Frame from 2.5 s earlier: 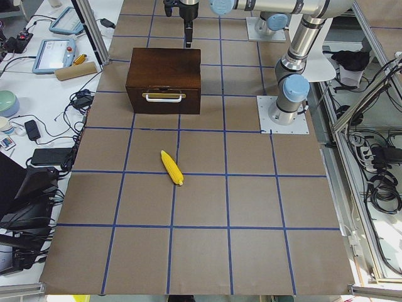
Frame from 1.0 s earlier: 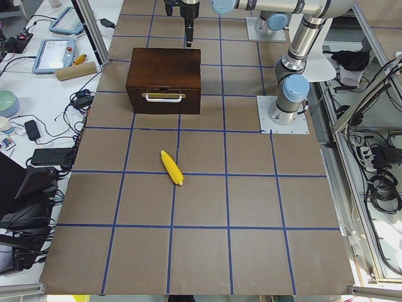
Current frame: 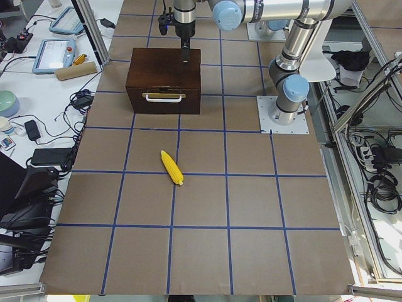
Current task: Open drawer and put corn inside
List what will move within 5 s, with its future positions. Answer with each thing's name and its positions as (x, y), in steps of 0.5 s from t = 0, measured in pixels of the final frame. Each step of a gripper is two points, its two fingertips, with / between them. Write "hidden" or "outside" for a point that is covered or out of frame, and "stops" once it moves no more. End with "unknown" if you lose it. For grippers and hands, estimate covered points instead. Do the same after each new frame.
robot's left gripper: (186, 66)/(186, 52) (188, 92)/(186, 76) (184, 119)/(185, 101) (177, 134)/(178, 116) (168, 129)/(169, 111) (163, 118)/(164, 100) (163, 114)/(164, 96) (163, 114)/(164, 96) (163, 116)/(165, 98) stops

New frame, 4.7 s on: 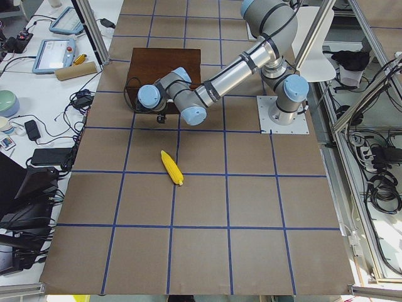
wooden drawer with white handle: (164, 87) (164, 88) (164, 91) (163, 94) (163, 97) (163, 100) (163, 103) (163, 105) stops
robot's left gripper: (165, 117)/(166, 100) (165, 119)/(166, 102) (165, 122)/(167, 104) (166, 126)/(167, 109) (167, 132)/(168, 115) (168, 136)/(168, 118) (169, 140)/(169, 122) (169, 142)/(169, 124) (170, 145)/(170, 127) (169, 141)/(169, 123) (172, 140)/(173, 121)

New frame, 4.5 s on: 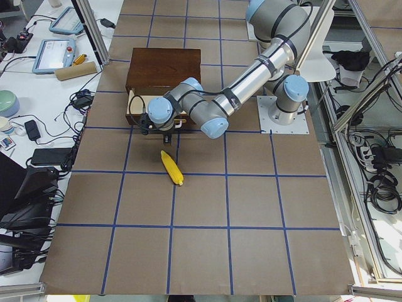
robot's left gripper: (169, 141)/(169, 122) (173, 140)/(173, 122) (172, 149)/(173, 131) (171, 162)/(173, 145) (171, 172)/(175, 154) (172, 176)/(175, 159) (171, 179)/(174, 162) (171, 179)/(175, 163) (172, 180)/(175, 163) (172, 176)/(174, 168) (172, 176)/(174, 169)

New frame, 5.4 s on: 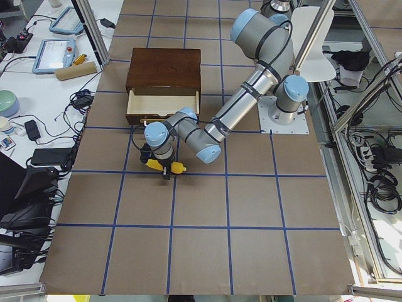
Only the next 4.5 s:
yellow corn cob: (166, 166) (164, 145) (162, 127) (161, 114) (161, 100) (163, 100) (166, 108) stops
robot's left gripper: (171, 173)/(172, 167) (170, 156)/(171, 155) (169, 131)/(169, 130) (165, 105)/(166, 105) (168, 103)/(168, 102) (166, 106)/(168, 94) (168, 99)/(170, 84) (175, 70)/(177, 56) (183, 52)/(185, 39) (186, 47)/(189, 35)

